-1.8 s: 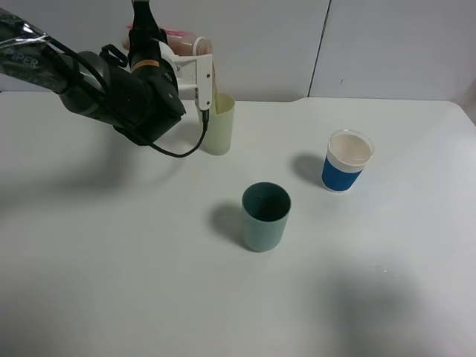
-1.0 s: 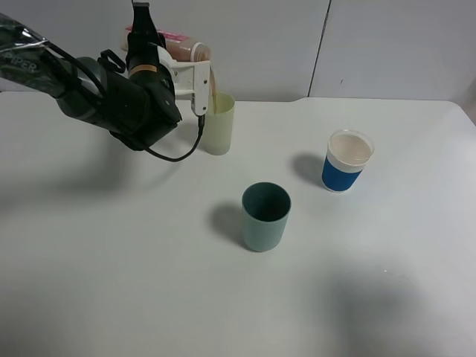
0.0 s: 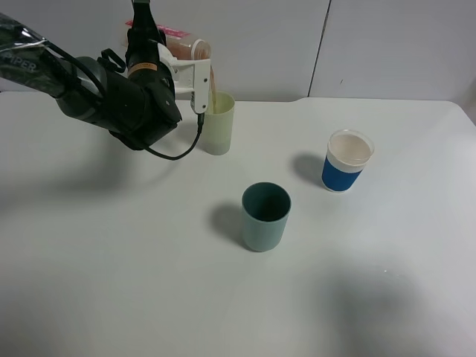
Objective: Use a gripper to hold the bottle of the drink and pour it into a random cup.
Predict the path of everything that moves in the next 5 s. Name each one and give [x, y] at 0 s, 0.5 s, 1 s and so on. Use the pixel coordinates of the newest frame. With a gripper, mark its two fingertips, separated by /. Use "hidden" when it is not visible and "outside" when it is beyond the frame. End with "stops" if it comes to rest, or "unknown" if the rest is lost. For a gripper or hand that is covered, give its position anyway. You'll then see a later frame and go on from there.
clear plastic drink bottle with pink label: [165, 42] [166, 42] [167, 41] [170, 39] [171, 39] [172, 38] [174, 38] [175, 37] [177, 36] stops
black robot gripper: [161, 30]/[157, 58] [162, 29]/[158, 57] [164, 28]/[158, 57] [167, 27]/[160, 55] [168, 27]/[161, 54] [170, 27]/[162, 54] [172, 26]/[163, 53] [174, 26]/[164, 52] [177, 25]/[165, 50] [180, 24]/[167, 48] [181, 24]/[167, 48]

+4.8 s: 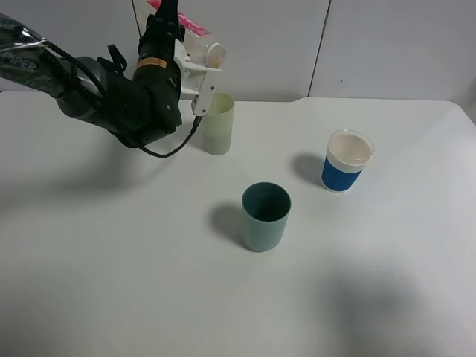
clear plastic drink bottle with pink label: [178, 34] [179, 34] [180, 33] [181, 28] [182, 16] [184, 11] [192, 31] [166, 38] [124, 51] [97, 89] [89, 109]
black robot gripper: [181, 24]/[167, 48] [182, 24]/[167, 48] [182, 23]/[168, 47] [180, 19]/[172, 43] [174, 10]/[180, 35] [170, 10]/[188, 33] [174, 43]/[198, 54] [145, 54]/[173, 57] [102, 64]/[132, 66] [83, 99]/[114, 103] [80, 117]/[110, 123]

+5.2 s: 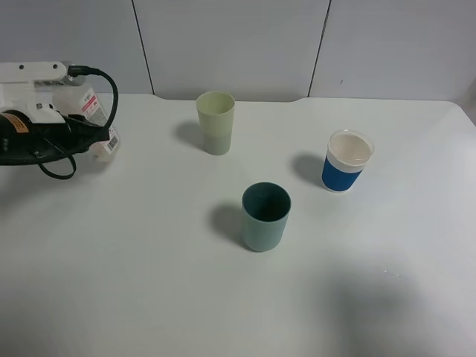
clear plastic drink bottle with pink label: [89, 115] [107, 136] [118, 139] [124, 140] [126, 142] [127, 146] stops
black robot gripper: [80, 125]/[109, 133] [93, 143]/[122, 156] [102, 152]/[128, 163] [106, 156]/[132, 169] [108, 156]/[134, 169] [110, 157]/[137, 167] [108, 155]/[140, 167] [93, 148]/[137, 166] [73, 142]/[122, 160] [26, 120]/[60, 139] [0, 109]/[25, 127]

